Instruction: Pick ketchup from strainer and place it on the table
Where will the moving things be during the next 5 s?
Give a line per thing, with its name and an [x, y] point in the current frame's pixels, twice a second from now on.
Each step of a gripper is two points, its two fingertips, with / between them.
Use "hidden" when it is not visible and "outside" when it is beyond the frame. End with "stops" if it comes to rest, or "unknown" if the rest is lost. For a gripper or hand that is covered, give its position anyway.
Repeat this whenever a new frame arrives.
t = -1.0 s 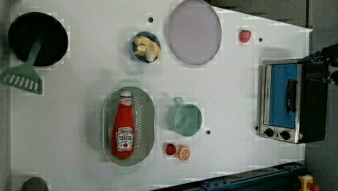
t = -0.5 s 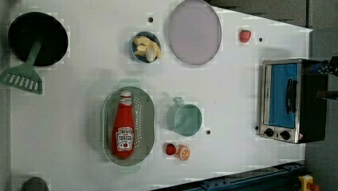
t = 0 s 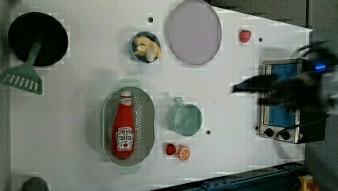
red ketchup bottle: [124, 128] [124, 128] [124, 128] [124, 128] [123, 127] [126, 125] [134, 122] [169, 97] [203, 72] [246, 59] [272, 83]
black robot gripper: [232, 90]/[258, 101] [155, 136]/[186, 138] [126, 141]/[150, 142] [117, 135]/[138, 135] [111, 132]/[132, 133] [115, 130]/[133, 130] [123, 128]/[140, 128] [158, 101]/[175, 104] [193, 75]/[210, 80] [240, 58]/[254, 64] [265, 80]/[278, 87]

